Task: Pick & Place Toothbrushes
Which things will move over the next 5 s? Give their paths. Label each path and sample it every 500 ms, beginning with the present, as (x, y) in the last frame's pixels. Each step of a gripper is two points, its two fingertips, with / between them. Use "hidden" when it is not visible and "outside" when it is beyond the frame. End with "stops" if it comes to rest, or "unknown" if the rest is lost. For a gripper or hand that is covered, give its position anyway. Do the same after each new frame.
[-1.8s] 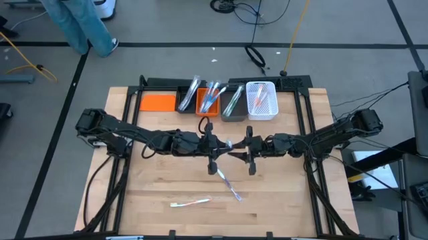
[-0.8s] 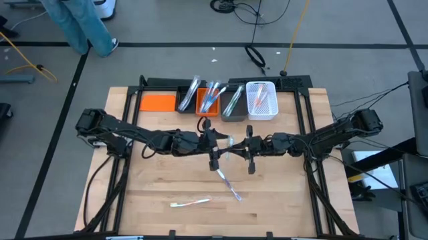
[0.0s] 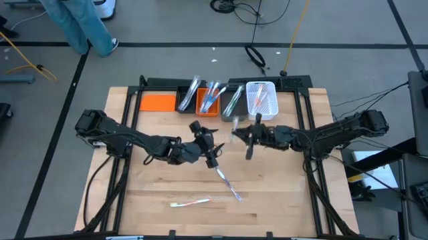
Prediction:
green toothbrush: (234, 131) (238, 102) (237, 95) (237, 96) (237, 97) (234, 99) stops
robot's left gripper: (219, 130)/(225, 142) (217, 142)/(222, 155) (216, 144)/(221, 157) stops
robot's right gripper: (232, 132)/(232, 131) (238, 100)/(238, 100) (236, 95)/(236, 95) (236, 96)/(236, 96) (234, 98)/(235, 98) (234, 100)/(236, 99) (233, 101)/(238, 99) (226, 107)/(230, 104) (219, 141)/(220, 136) (226, 171)/(227, 165) (229, 178)/(231, 172)

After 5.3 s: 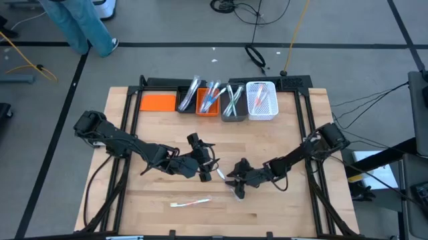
purple toothbrush: (229, 185) (228, 183) (228, 178) (229, 160) (230, 145) (229, 147) (228, 148) (221, 151) (212, 146) (200, 130) (187, 108)
robot's left gripper: (215, 145)/(220, 158) (215, 145)/(220, 158) (215, 145)/(220, 158) (216, 145)/(220, 158) (216, 144)/(221, 158) (221, 139)/(227, 153) (224, 138)/(229, 151) (228, 147)/(228, 148) (225, 145)/(225, 145) (205, 124)/(206, 125) (194, 102)/(194, 102)
robot's right gripper: (226, 182)/(227, 176) (224, 182)/(225, 179) (224, 179)/(224, 179) (228, 158)/(228, 157) (230, 140)/(230, 140) (228, 145)/(228, 145) (228, 146)/(228, 146) (228, 146)/(228, 146) (228, 145)/(229, 144) (228, 147)/(230, 138) (228, 147)/(230, 139)

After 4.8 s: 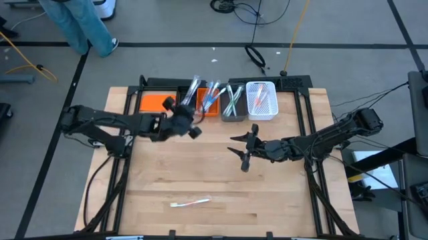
purple toothbrush: (189, 112) (185, 102) (186, 98) (188, 96) stops
robot's left gripper: (196, 108)/(196, 108) (187, 92)/(188, 92) (180, 91)/(181, 91) (183, 95)/(183, 96) (183, 93)/(186, 95) (183, 92)/(189, 98) (190, 123)/(194, 130) (191, 164)/(192, 174) (185, 195)/(185, 206) (185, 204)/(186, 214) (188, 199)/(189, 209)

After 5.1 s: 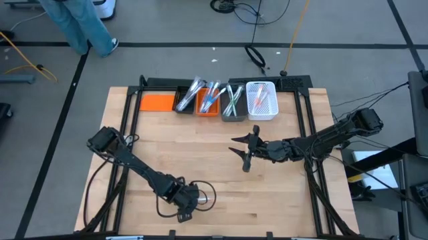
orange toothbrush: (191, 203) (191, 198) (193, 189) (202, 167) (212, 147) (218, 139) (221, 139) (224, 140) (231, 133) (245, 114) (256, 99)
robot's left gripper: (187, 199)/(189, 208) (190, 198)/(190, 199) (193, 194)/(193, 194) (201, 167)/(202, 167) (213, 144)/(213, 145) (218, 139)/(218, 139) (226, 142)/(227, 143) (228, 140)/(228, 141) (223, 135)/(226, 142) (220, 138)/(222, 146) (220, 141)/(222, 149)
robot's right gripper: (229, 147)/(232, 140) (229, 147)/(232, 140) (229, 147)/(232, 140) (229, 147)/(232, 140) (229, 147)/(231, 139) (228, 144)/(230, 136) (227, 142)/(229, 135) (228, 139)/(228, 138) (230, 136)/(230, 135) (241, 114)/(241, 113) (251, 96)/(251, 96)

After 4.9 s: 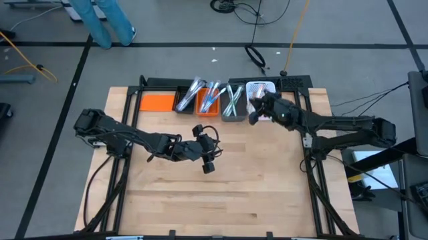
robot's left gripper: (220, 141)/(223, 149) (219, 142)/(221, 150) (219, 141)/(221, 149) (219, 141)/(221, 149) (219, 141)/(221, 149) (219, 141)/(221, 149) (217, 140)/(219, 148) (198, 124)/(202, 132) (181, 126)/(185, 134) (175, 137)/(177, 144) (170, 135)/(171, 143)
robot's right gripper: (250, 100)/(250, 99) (257, 91)/(258, 90) (261, 94)/(262, 94) (262, 95)/(263, 95) (262, 96)/(265, 95) (260, 95)/(268, 92) (261, 93)/(268, 90) (258, 126)/(256, 118) (260, 139)/(261, 128) (259, 147)/(260, 137) (259, 149)/(260, 139)

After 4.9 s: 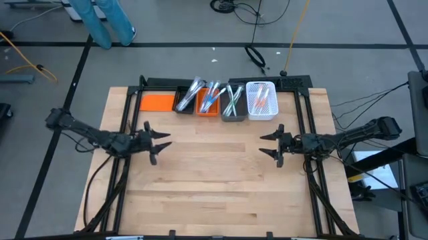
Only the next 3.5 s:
robot's right gripper: (259, 149)/(260, 139) (259, 145)/(261, 134) (260, 145)/(261, 135) (267, 130)/(270, 121) (277, 123)/(279, 114) stops

